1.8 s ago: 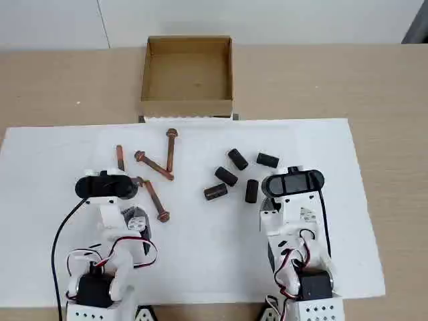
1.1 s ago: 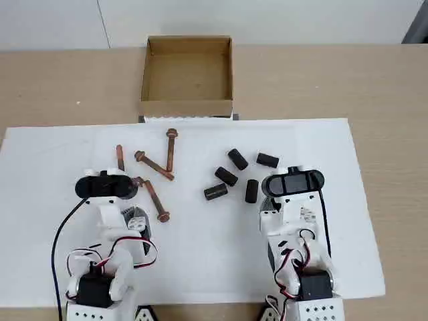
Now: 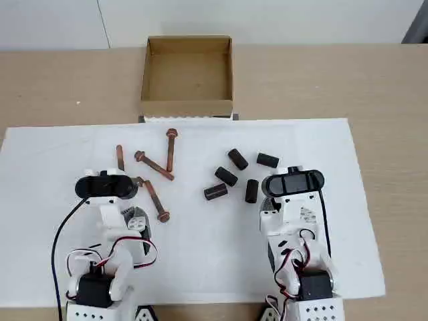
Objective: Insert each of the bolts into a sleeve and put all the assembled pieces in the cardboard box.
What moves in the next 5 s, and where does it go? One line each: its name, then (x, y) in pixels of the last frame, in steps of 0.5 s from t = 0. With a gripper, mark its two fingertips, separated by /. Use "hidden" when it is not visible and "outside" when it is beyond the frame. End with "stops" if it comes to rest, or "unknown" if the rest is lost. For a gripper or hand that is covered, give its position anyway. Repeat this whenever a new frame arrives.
left gripper: (120, 203)/(126, 202) (120, 203)/(126, 202) (131, 196)/(137, 197) (133, 189)/(139, 190) (121, 184)/(127, 185) (113, 180)/(119, 181) (111, 175)/(118, 175) (110, 169)/(116, 170) (106, 169)/(113, 169) (103, 171)/(109, 171) (104, 176)/(111, 176)
right gripper: (270, 193)/(276, 193) (270, 193)/(276, 193) (270, 193)/(276, 193) (270, 193)/(276, 193) (270, 193)/(276, 193) (266, 189)/(273, 188) (259, 181)/(268, 180) (252, 174)/(263, 172) (246, 180)/(261, 177) (241, 190)/(262, 189) (241, 187)/(262, 187)

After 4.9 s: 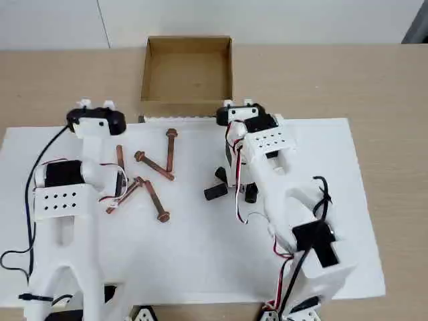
rusty flange bolt: (171, 149) (171, 149) (171, 149) (170, 149) (169, 149) (169, 149) (169, 149) (169, 149) (166, 147) (155, 135) (145, 124)
black cylindrical sleeve: (251, 191) (252, 191) (252, 188) (252, 180) (259, 177) (265, 176) (266, 183) (266, 188) (266, 188) hidden hidden
left gripper: (104, 175)/(111, 175) (104, 177)/(111, 177) (104, 175)/(111, 175) (107, 164)/(116, 164) (129, 142)/(142, 144) (144, 134)/(162, 136) (151, 134)/(172, 136) (157, 138)/(175, 140) (159, 141)/(172, 143) (150, 129)/(162, 130) (140, 116)/(151, 118)
right gripper: (241, 187)/(262, 187) (244, 189)/(260, 188) (245, 187)/(258, 186) (245, 180)/(259, 178) (252, 176)/(266, 175) (259, 175)/(272, 174) (259, 182)/(273, 181) (259, 187)/(273, 186) (261, 186)/(274, 185) (267, 183)/(281, 182) (273, 179)/(287, 178)

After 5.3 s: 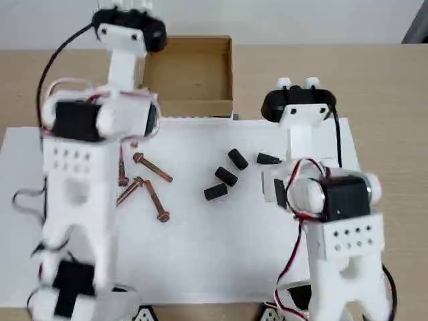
rusty flange bolt: (138, 116) (131, 159) (130, 172) (146, 176) (163, 180) (173, 185) (178, 191) (184, 196) (187, 200) (189, 202) (195, 207)
black cylindrical sleeve: hidden (280, 179) (270, 183) hidden hidden hidden hidden hidden hidden hidden hidden
left gripper: (134, 109)/(144, 111) (127, 149)/(137, 150) (124, 168)/(136, 166) (140, 171)/(151, 168) (155, 173)/(166, 170) (165, 179)/(176, 175) (171, 185)/(181, 182) (177, 192)/(187, 188) (178, 195)/(189, 194) (175, 197)/(188, 198) (170, 188)/(183, 206)
right gripper: (276, 177)/(291, 176) (273, 179)/(288, 179) (263, 184)/(277, 183) (236, 194)/(249, 190) (209, 205)/(221, 198) (198, 210)/(208, 201) (196, 210)/(206, 201) (194, 210)/(204, 201) stops

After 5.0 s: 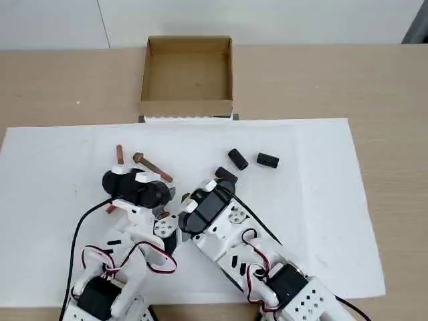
rusty flange bolt: (195, 207) hidden hidden (232, 154) (223, 110) (208, 83) hidden hidden hidden hidden (223, 77)
black cylindrical sleeve: hidden hidden hidden (233, 159) (223, 112) (209, 84) hidden hidden hidden hidden hidden
left gripper: (170, 188)/(183, 206) (162, 182)/(173, 186) (138, 180)/(144, 181) (133, 191)/(139, 192) (133, 195)/(139, 196) stops
right gripper: (193, 211)/(203, 201) (200, 205)/(210, 196) (220, 193)/(232, 187) (226, 162)/(240, 157) (217, 114)/(230, 110) (203, 86)/(215, 82) (199, 73)/(212, 69) (206, 82)/(222, 77) (213, 89)/(231, 84) (217, 90)/(235, 84) (221, 141)/(241, 134)

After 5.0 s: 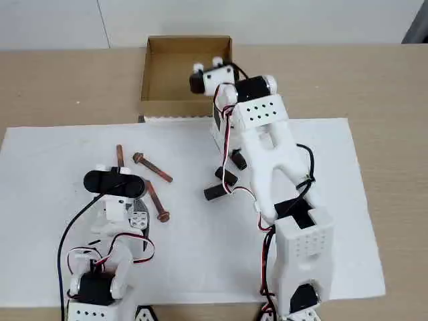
left gripper: (133, 195)/(139, 196) (133, 195)/(139, 196) (133, 195)/(139, 196) (133, 195)/(139, 196) (133, 195)/(139, 196) (132, 193)/(138, 194) (128, 182)/(135, 181) (125, 172)/(132, 169) (127, 165)/(140, 157) (131, 167)/(148, 155) (136, 171)/(153, 157)
right gripper: (221, 141)/(241, 134) (224, 156)/(244, 146) (227, 161)/(245, 150) (230, 162)/(246, 153) (232, 164)/(244, 156) (236, 167)/(248, 159) (246, 178)/(258, 170) (257, 188)/(269, 181) (262, 206)/(274, 199) (263, 216)/(275, 209) (263, 217)/(275, 210)

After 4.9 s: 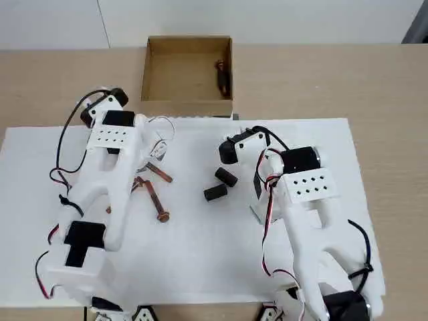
rusty flange bolt: (152, 167) (152, 167) (152, 167) (153, 164) (153, 152) (150, 136) (175, 143) (173, 157) (171, 169) (170, 170) (171, 163)
black cylindrical sleeve: hidden hidden hidden hidden hidden hidden (284, 181) (268, 182) (249, 184) (235, 185) hidden
left gripper: (136, 171)/(153, 157) (136, 170)/(153, 157) (143, 174)/(156, 162) (147, 167)/(155, 161) (147, 154)/(155, 149) (144, 135)/(154, 132) (169, 139)/(180, 140) (168, 154)/(179, 154) (166, 168)/(177, 166) (163, 167)/(175, 164) (162, 160)/(175, 156)
right gripper: (263, 217)/(275, 210) (263, 217)/(275, 210) (263, 216)/(275, 210) (262, 213)/(274, 207) (263, 206)/(276, 201) (272, 196)/(286, 192) (277, 184)/(292, 182) (261, 185)/(275, 182) (243, 187)/(256, 182) (223, 189)/(235, 182) (210, 191)/(221, 183)

